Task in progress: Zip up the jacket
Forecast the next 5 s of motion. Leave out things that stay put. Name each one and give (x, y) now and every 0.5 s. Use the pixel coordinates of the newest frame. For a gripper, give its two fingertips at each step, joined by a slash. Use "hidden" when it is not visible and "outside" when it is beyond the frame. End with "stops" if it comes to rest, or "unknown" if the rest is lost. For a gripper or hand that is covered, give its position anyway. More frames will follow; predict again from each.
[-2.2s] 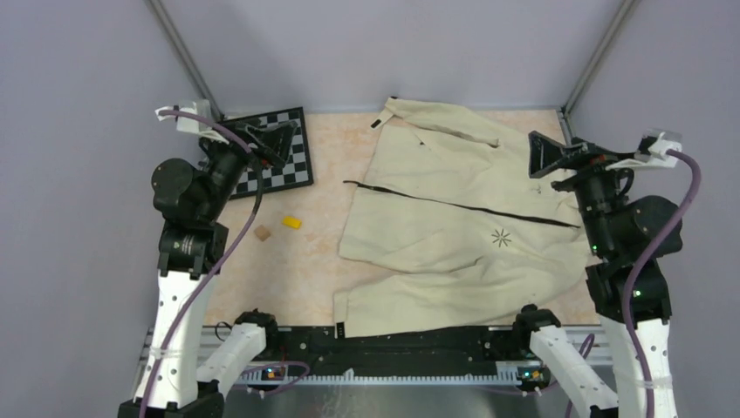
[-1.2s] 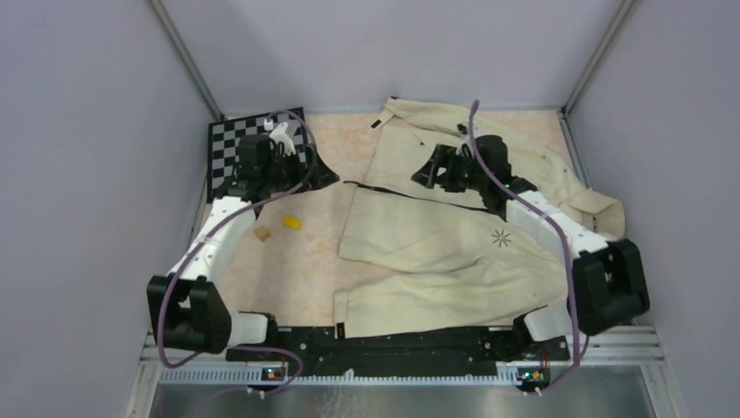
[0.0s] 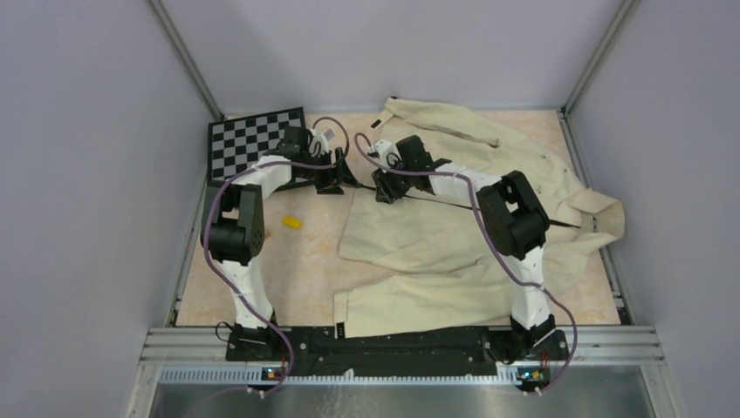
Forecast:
robot's left gripper: (345, 192)/(359, 186) (346, 194)/(358, 187) (350, 197)/(360, 187) (355, 199)/(361, 190) (361, 205)/(361, 205) (358, 225)/(359, 225) (355, 226)/(357, 225) (354, 221)/(360, 221) (362, 223)/(366, 219) (361, 214)/(363, 211) (360, 210)/(362, 205)
robot's right gripper: (377, 200)/(383, 193) (377, 198)/(378, 197) (376, 198)/(377, 198) (374, 195)/(374, 195) (371, 206)/(379, 201) (361, 203)/(372, 199) (361, 214)/(369, 209) (364, 215)/(364, 215) (364, 207)/(364, 207) stops

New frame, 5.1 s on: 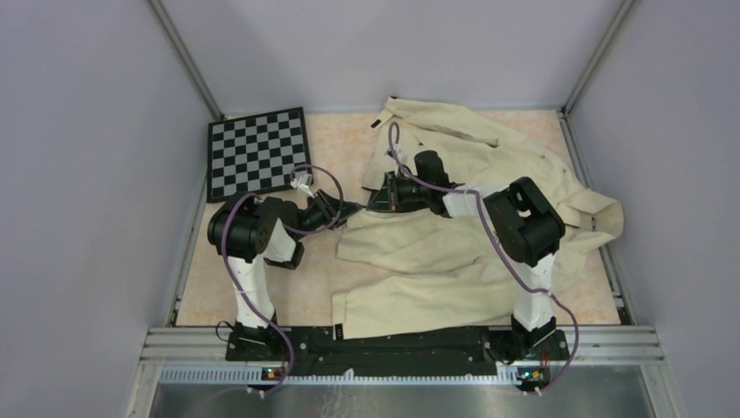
robot's left gripper: (360, 207)/(361, 205) (359, 208)/(360, 208) (357, 210)/(357, 210) (358, 211)/(358, 211) (359, 213)/(359, 213) (359, 214)/(359, 214) (350, 213)/(356, 209) (348, 203)/(352, 196) (349, 196)/(349, 196) stops
robot's right gripper: (367, 207)/(368, 207) (368, 205)/(368, 205) (369, 204)/(369, 204) (363, 201)/(370, 200) (357, 194)/(364, 193) (362, 207)/(364, 206) (362, 206)/(362, 206) (362, 207)/(362, 207) (363, 208)/(363, 208) (362, 213)/(366, 211) (358, 212)/(358, 212)

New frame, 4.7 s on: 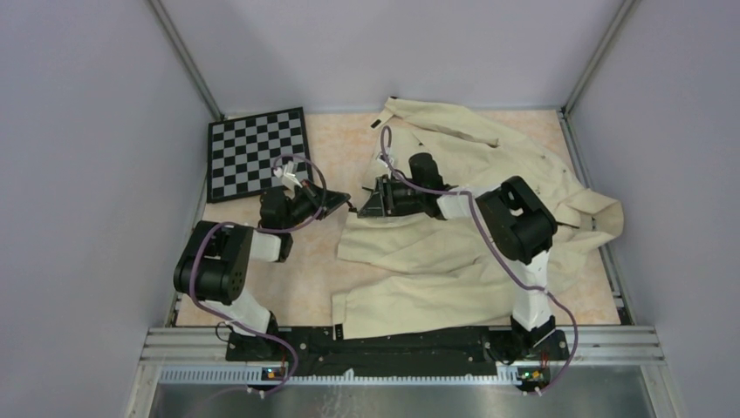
robot's left gripper: (348, 194)/(348, 194) (341, 196)/(341, 196) (335, 208)/(340, 203) (340, 216)/(346, 215) (343, 206)/(351, 205) (350, 212)/(355, 211) (356, 210)/(356, 210) (353, 219)/(353, 219) (355, 222)/(355, 222) stops
robot's right gripper: (358, 215)/(361, 212) (358, 211)/(358, 211) (358, 211)/(359, 211) (358, 211)/(358, 211) (358, 211)/(358, 211) (358, 212)/(358, 211) (358, 211)/(358, 211) (361, 206)/(366, 205) (365, 177)/(377, 172) (370, 176)/(380, 170) (368, 175)/(368, 175)

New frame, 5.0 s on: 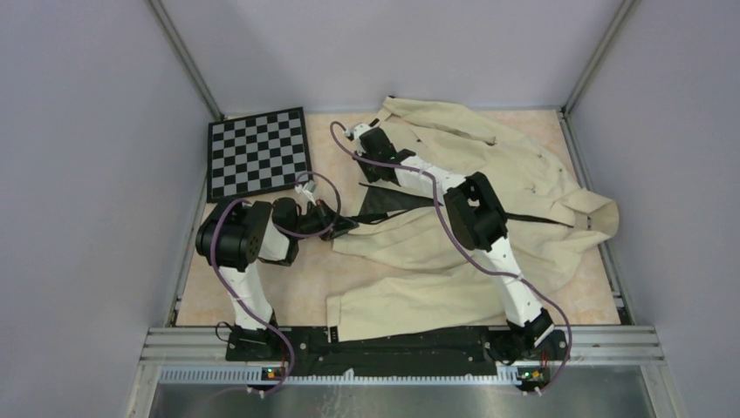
robot's left gripper: (358, 224)/(358, 224) (359, 221)/(359, 221) (359, 221)/(359, 221) (360, 221)/(360, 221) (360, 220)/(360, 220) (361, 222)/(361, 222) (360, 215)/(360, 215) (360, 210)/(360, 210) (369, 218)/(369, 218) (369, 216)/(369, 216) (368, 208)/(368, 208)
robot's right gripper: (368, 175)/(369, 174) (363, 187)/(377, 177) (365, 181)/(366, 179) (362, 178)/(364, 177) (360, 192)/(375, 179) (365, 187)/(371, 181) (363, 186)/(364, 185) (366, 178)/(366, 177) (377, 202)/(377, 201) (378, 200)/(378, 200) (379, 207)/(379, 207)

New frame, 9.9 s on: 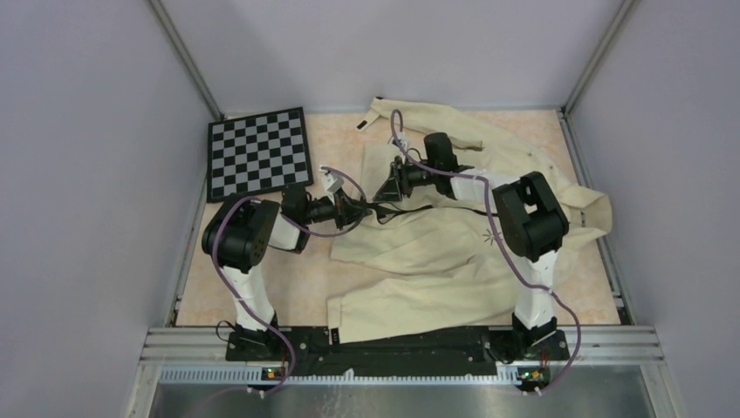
robot's left gripper: (372, 211)/(372, 211) (372, 209)/(372, 209) (371, 206)/(371, 206) (366, 219)/(369, 222) (352, 201)/(361, 202) (352, 175)/(361, 172) (363, 194)/(370, 190) (368, 190)/(369, 189) (367, 197)/(367, 197) stops
robot's right gripper: (373, 200)/(375, 196) (370, 199)/(371, 198) (365, 194)/(365, 194) (367, 194)/(367, 194) (368, 194)/(368, 194) (369, 196)/(369, 196) (369, 197)/(369, 196) (369, 195)/(369, 195) (378, 182)/(384, 178) (367, 234)/(374, 219) (355, 227)/(361, 210)

